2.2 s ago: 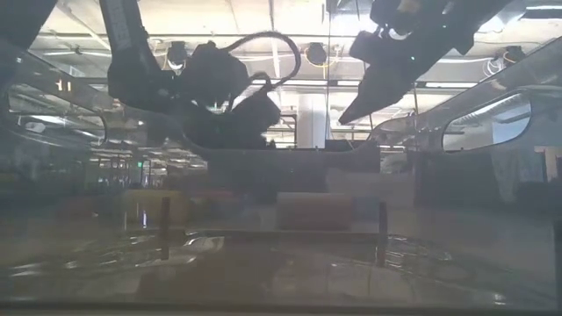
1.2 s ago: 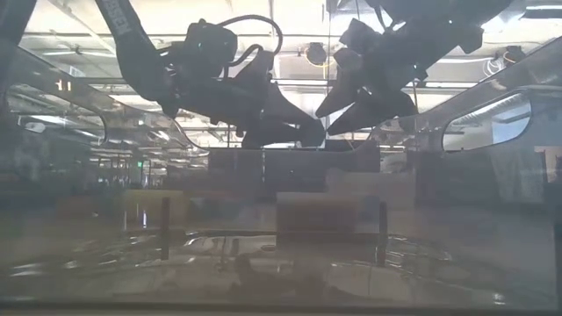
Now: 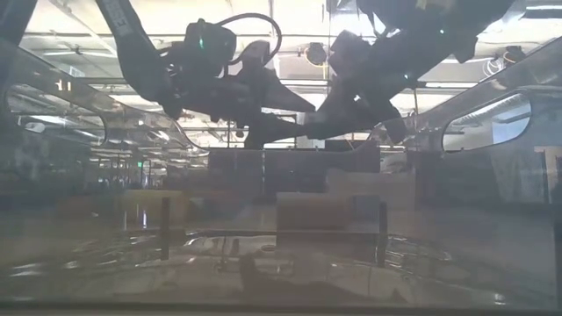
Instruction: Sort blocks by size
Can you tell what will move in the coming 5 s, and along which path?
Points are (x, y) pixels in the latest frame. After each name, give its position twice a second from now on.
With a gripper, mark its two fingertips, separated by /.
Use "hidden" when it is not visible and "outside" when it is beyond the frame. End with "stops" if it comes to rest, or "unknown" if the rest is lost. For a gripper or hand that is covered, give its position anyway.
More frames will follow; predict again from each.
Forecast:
small blue block: (314, 126) (334, 137) hidden hidden hidden hidden hidden hidden hidden hidden hidden
robot's left gripper: (308, 129)/(312, 108) (295, 135)/(297, 115) (266, 121)/(272, 106) (227, 138)/(234, 131) (192, 157)/(198, 154) (155, 162)/(158, 162) (134, 170)/(146, 164) (131, 193)/(146, 189) (138, 207)/(153, 204) (137, 208)/(148, 206) (137, 189)/(140, 189)
robot's right gripper: (315, 135)/(312, 126) (333, 144)/(331, 137) (353, 156)/(354, 151) (365, 169)/(367, 166) (369, 176)/(373, 171) (352, 168)/(359, 167) (332, 152)/(337, 154) (328, 146)/(333, 147) stops

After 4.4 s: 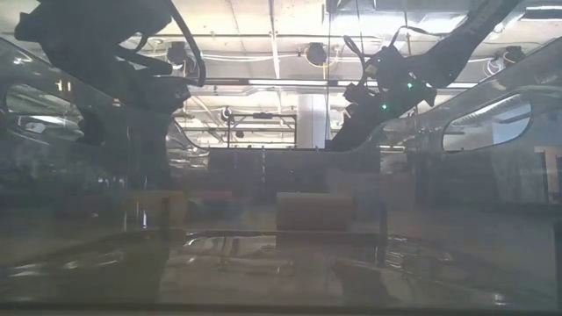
small dark block: hidden hidden hidden hidden hidden hidden hidden hidden (217, 135) (261, 100) (275, 91)
robot's left gripper: (136, 209)/(149, 206) (142, 196)/(146, 196) (151, 166)/(160, 162) (145, 188)/(162, 181) (162, 168)/(176, 162) (137, 182)/(152, 181) (131, 200)/(140, 203) (145, 187)/(153, 188) (219, 128)/(224, 118) (256, 105)/(260, 92) (265, 95)/(267, 79)
robot's right gripper: (328, 146)/(334, 148) (328, 146)/(333, 147) (328, 146)/(333, 147) (328, 146)/(334, 148) (328, 146)/(334, 148) (328, 146)/(334, 148) (328, 147)/(333, 148) (306, 124)/(303, 124) (303, 102)/(288, 93) (296, 80)/(281, 65) (275, 95)/(263, 77)

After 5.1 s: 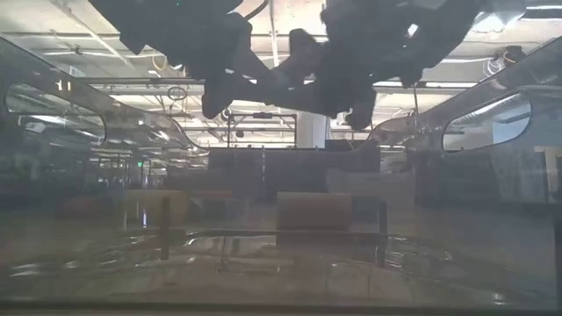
small dark block: (278, 89) (292, 93) (307, 98) (319, 102) hidden hidden hidden hidden hidden hidden hidden
small red block: (217, 199) (217, 199) (217, 199) (217, 199) (217, 199) (217, 199) (217, 199) (222, 199) (223, 193) (224, 168) (226, 146)
robot's left gripper: (266, 96)/(269, 80) (266, 103)/(269, 87) (257, 112)/(262, 96) (221, 135)/(228, 127) (201, 146)/(206, 146) (195, 162)/(197, 165) (202, 190)/(201, 195) (205, 213)/(203, 217) (210, 191)/(211, 194) (208, 168)/(212, 169) (213, 151)/(218, 151)
robot's right gripper: (269, 101)/(257, 84) (263, 102)/(256, 93) (284, 114)/(279, 106) (316, 117)/(315, 113) (340, 154)/(341, 153) (343, 174)/(345, 173) (329, 149)/(331, 150) (321, 146)/(322, 148) (317, 143)/(317, 146) (321, 149)/(320, 153) (335, 174)/(333, 176)

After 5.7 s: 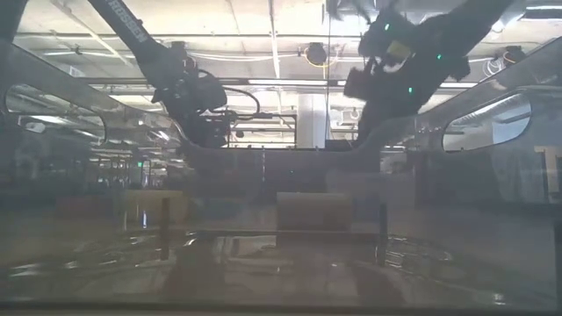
green cylinder block: hidden hidden hidden hidden hidden hidden hidden hidden hidden (330, 180) (317, 125)
blue cylinder block: (363, 209) (363, 209) (363, 209) (363, 209) (363, 209) (363, 209) (363, 209) (360, 209) (356, 209) (350, 209) (350, 209)
robot's left gripper: (211, 180)/(216, 181) (212, 179)/(217, 180) (220, 157)/(225, 156) (267, 125)/(271, 122) (285, 108)/(289, 104) (286, 108)/(289, 103) (285, 109)/(289, 105) (277, 117)/(281, 116) (271, 124)/(273, 124) (269, 131)/(267, 130) (293, 104)/(284, 98)
robot's right gripper: (344, 162)/(343, 163) (345, 118)/(343, 122) (362, 139)/(364, 140) (368, 154)/(376, 160) (375, 178)/(386, 183) (365, 176)/(377, 181) (349, 161)/(360, 166) (344, 184)/(363, 189) (340, 215)/(357, 216) (337, 184)/(345, 186) (314, 130)/(320, 133)

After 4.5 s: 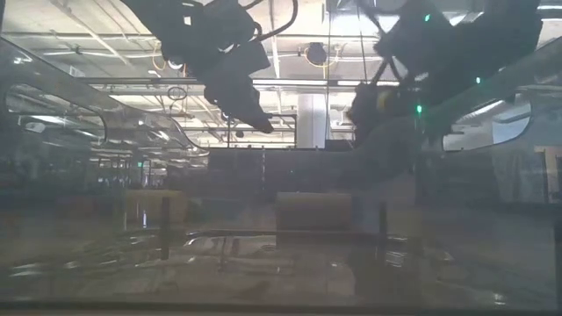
green cylinder block: (330, 180) (317, 125) (310, 113) (307, 107) (306, 105) (304, 122) (278, 136) (246, 147) (227, 154) hidden hidden
robot's left gripper: (269, 131)/(267, 130) (293, 104)/(284, 98) (302, 117)/(292, 110) (309, 110)/(297, 103) (308, 105)/(302, 101) (299, 123)/(294, 120) (264, 143)/(264, 144) (237, 141)/(238, 142) (218, 160)/(222, 161) stops
robot's right gripper: (337, 184)/(345, 186) (314, 130)/(320, 133) (307, 118)/(312, 121) (304, 112)/(309, 115) (303, 109)/(307, 113) (307, 121)/(319, 130) (323, 147)/(338, 157) (329, 148)/(344, 161) (328, 145)/(345, 161) (317, 190)/(335, 197) (331, 218)/(348, 220)

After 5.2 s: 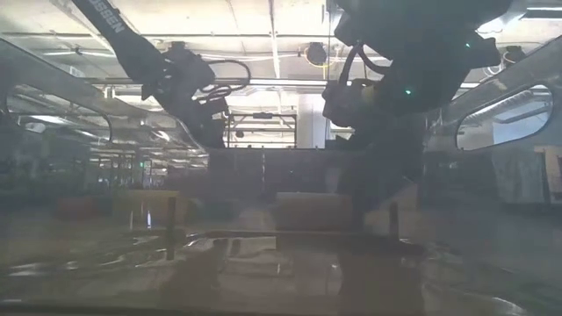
blue cylinder block: (350, 209) (344, 185) (319, 137) (304, 110) (296, 98) (288, 85) (289, 86) (288, 85) (274, 108) (241, 137) hidden
robot's left gripper: (222, 158)/(229, 159) (234, 129)/(239, 129) (260, 109)/(260, 104) (269, 99)/(273, 84) (276, 87)/(277, 69) (277, 87)/(279, 69) (282, 87)/(283, 72) (282, 84)/(283, 73) (268, 108)/(271, 101) (236, 135)/(241, 132) (223, 154)/(228, 151)
robot's right gripper: (334, 220)/(347, 220) (327, 188)/(336, 189) (307, 134)/(315, 134) (303, 115)/(310, 110) (290, 99)/(298, 95) (281, 91)/(289, 87) (281, 91)/(289, 86) (280, 90)/(289, 85) (289, 114)/(305, 112) (293, 130)/(309, 131) (280, 135)/(296, 138)

